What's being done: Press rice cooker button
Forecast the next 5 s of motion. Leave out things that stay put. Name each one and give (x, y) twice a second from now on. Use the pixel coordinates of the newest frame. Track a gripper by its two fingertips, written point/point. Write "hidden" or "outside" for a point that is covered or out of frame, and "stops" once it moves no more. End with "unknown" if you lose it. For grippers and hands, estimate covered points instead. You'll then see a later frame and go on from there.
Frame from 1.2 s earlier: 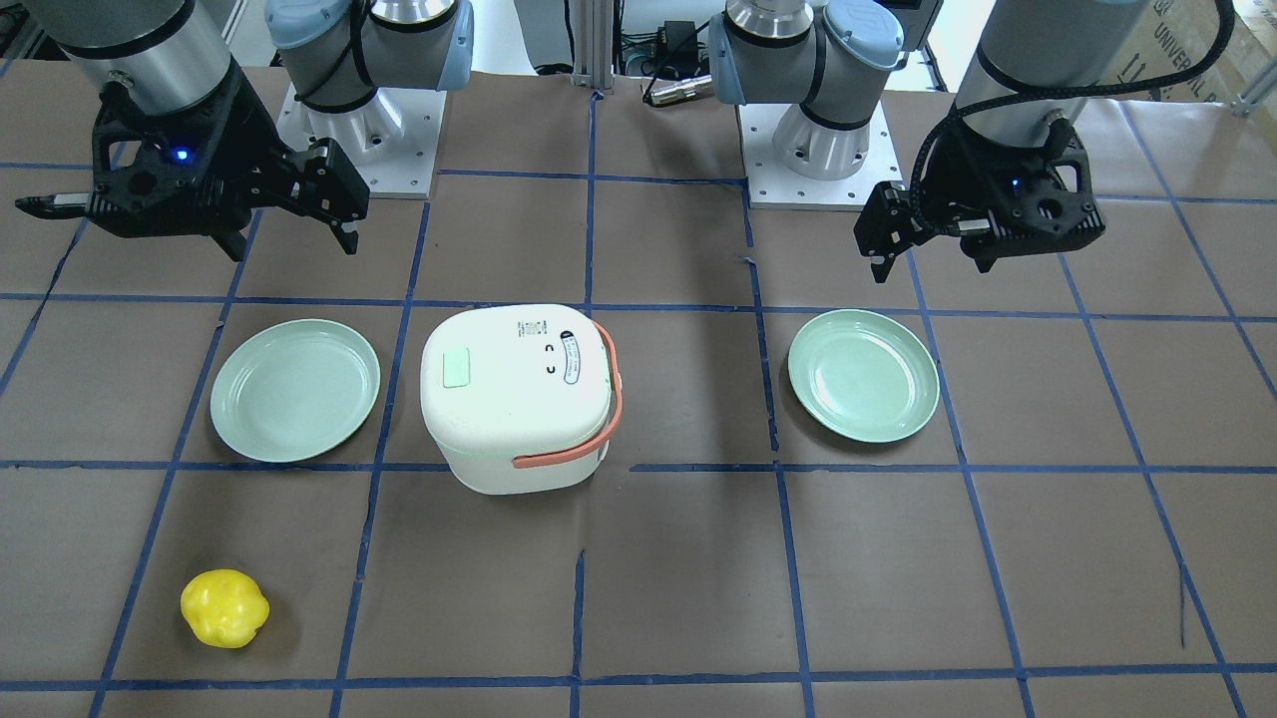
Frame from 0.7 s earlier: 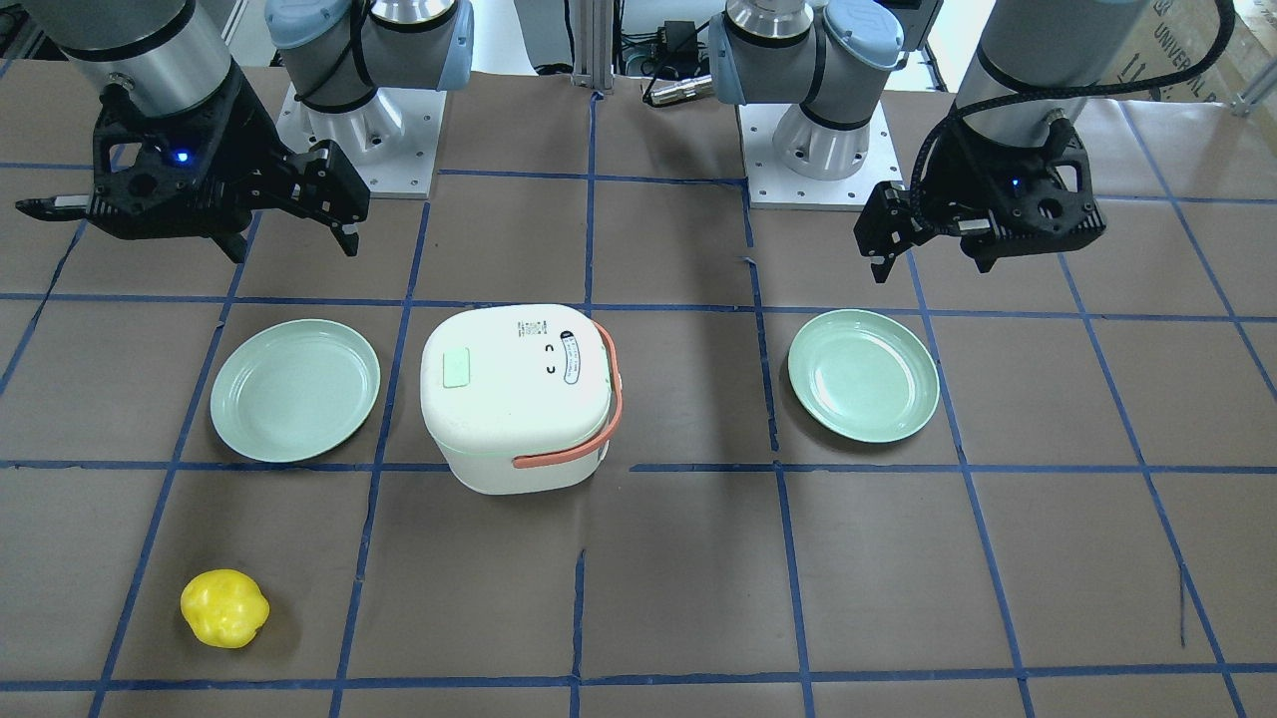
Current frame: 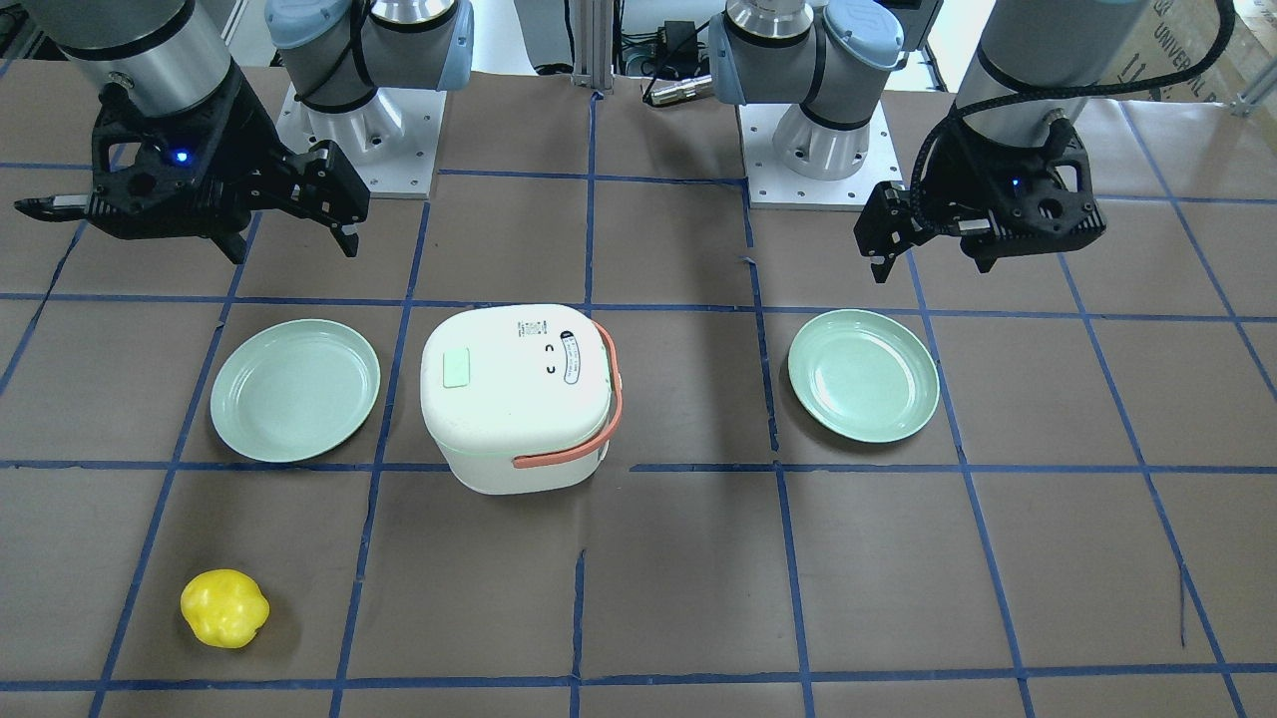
robot's right gripper: (350, 250)/(247, 256) (349, 254)/(245, 259) (345, 270)/(243, 276) (387, 312)/(348, 317) (427, 335)/(421, 336) (437, 342)/(431, 343) (440, 359)/(435, 360) (449, 375)/(443, 375) (454, 379)/(448, 380) (465, 381)/(459, 381) (465, 388)/(460, 388)

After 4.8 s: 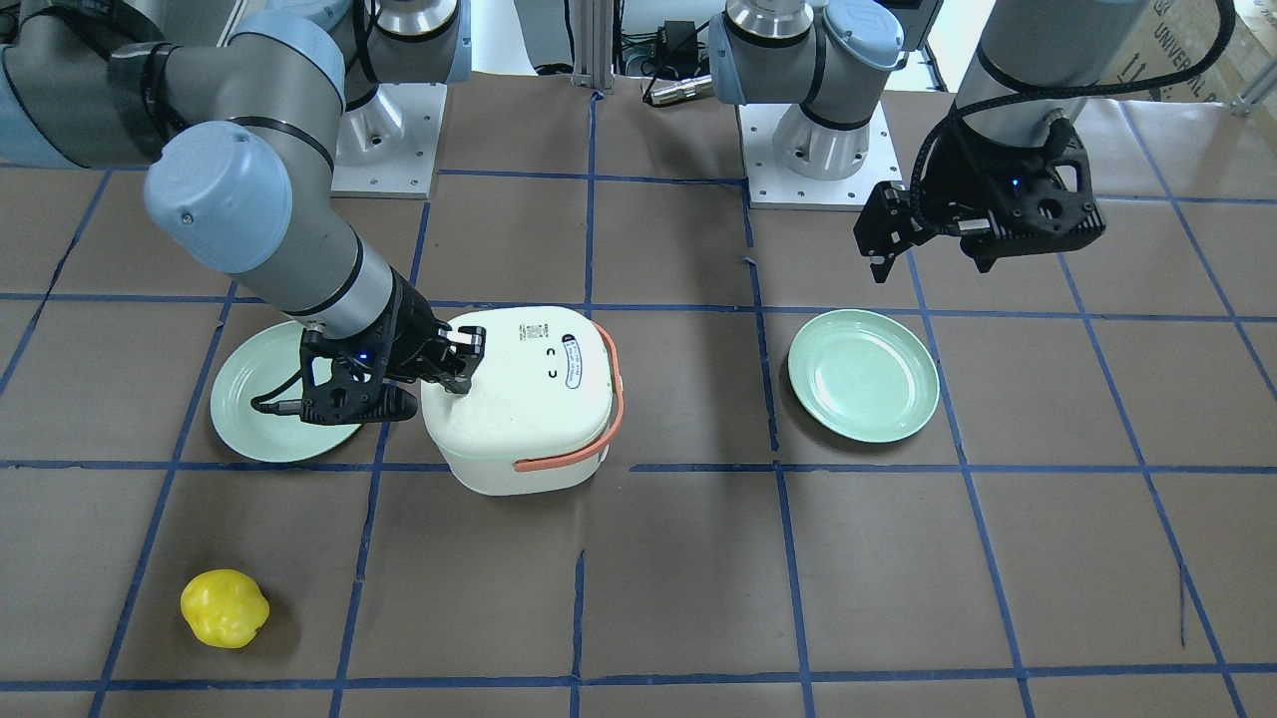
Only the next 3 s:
white rice cooker lid: (515, 379) (515, 375) (528, 354) (550, 330) (575, 323) (593, 319) (593, 319)
robot's right gripper: (465, 386)/(460, 387) (464, 385)/(458, 385) (454, 359)/(430, 361) (387, 306)/(299, 312) (321, 262)/(233, 267) stops

